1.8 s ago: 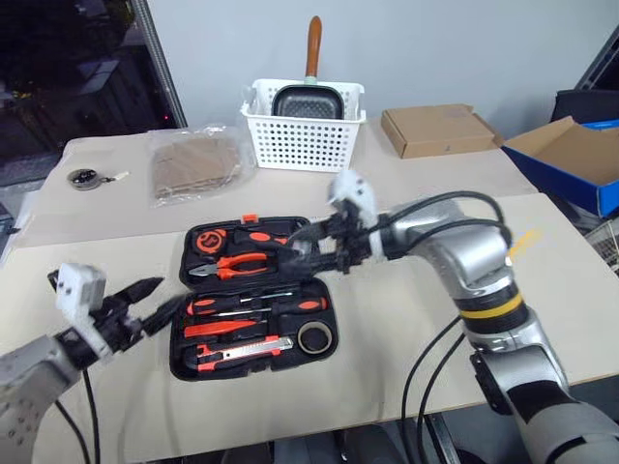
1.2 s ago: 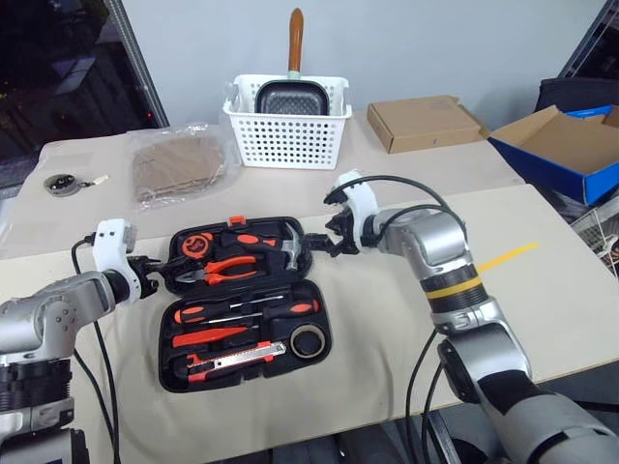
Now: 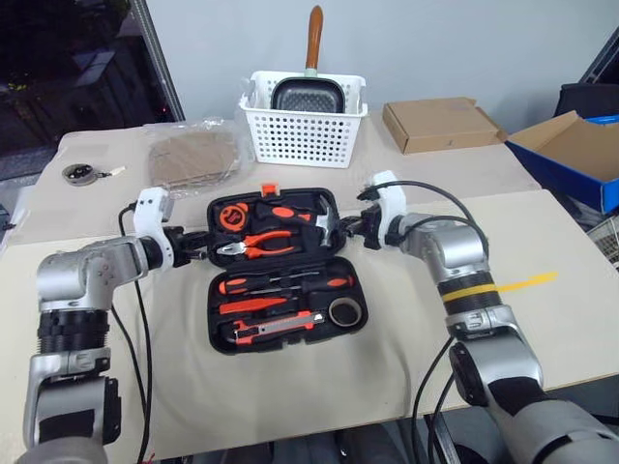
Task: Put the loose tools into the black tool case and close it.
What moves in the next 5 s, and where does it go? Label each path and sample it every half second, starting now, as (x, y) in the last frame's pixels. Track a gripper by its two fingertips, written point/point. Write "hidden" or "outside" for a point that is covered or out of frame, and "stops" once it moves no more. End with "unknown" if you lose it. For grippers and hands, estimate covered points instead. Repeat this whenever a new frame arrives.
black tool case: (283, 271) (297, 248) (289, 282) (289, 319) (289, 327) (272, 287) (266, 278) stops
left gripper: (216, 235)/(215, 243) (230, 211)/(228, 217) (216, 245)/(215, 251) (162, 258)/(175, 274) (202, 331)/(205, 367) (214, 322)/(221, 358) (239, 316)/(248, 343) stops
right gripper: (338, 223)/(338, 229) (363, 213)/(361, 217) (371, 255)/(369, 261) (406, 310)/(401, 330) (360, 384)/(358, 389) (342, 292)/(341, 297) (331, 281)/(320, 304) (310, 293)/(296, 313) (304, 302)/(289, 319) (305, 305)/(291, 317) (301, 299)/(286, 311)

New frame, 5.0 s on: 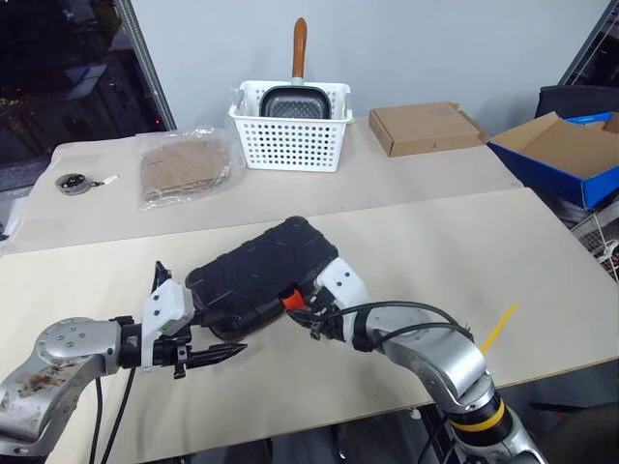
black tool case: (263, 278) (259, 277) (259, 277) (259, 277) (252, 266) stops
left gripper: (239, 317)/(248, 345) (240, 316)/(249, 343) (242, 313)/(251, 339) (241, 310)/(250, 335) (244, 298)/(251, 322) (246, 295)/(254, 316) stops
right gripper: (301, 299)/(286, 311) (296, 296)/(276, 318) (300, 313)/(297, 316) (290, 307)/(288, 311) (289, 295)/(287, 299) (284, 271)/(282, 274) (281, 278)/(280, 281) (287, 281)/(285, 284) (295, 286)/(293, 289) (304, 292)/(302, 294) (301, 302)/(299, 305)

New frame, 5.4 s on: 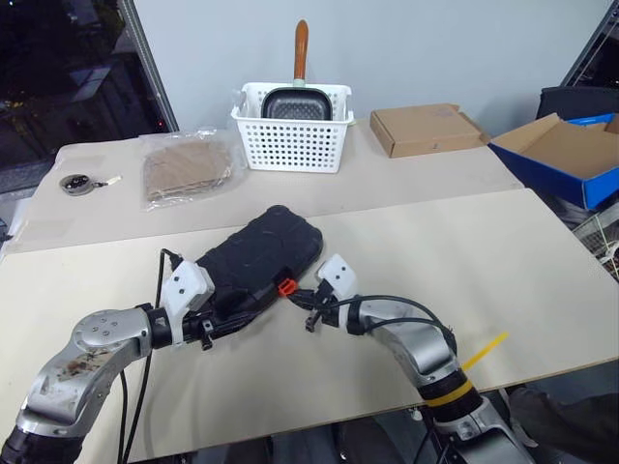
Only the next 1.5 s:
left gripper: (250, 292)/(259, 312) (247, 291)/(256, 310) (246, 291)/(255, 310) (222, 300)/(251, 331)
right gripper: (288, 293)/(286, 296) (287, 286)/(285, 289) (280, 279)/(279, 282) (327, 281)/(317, 299)

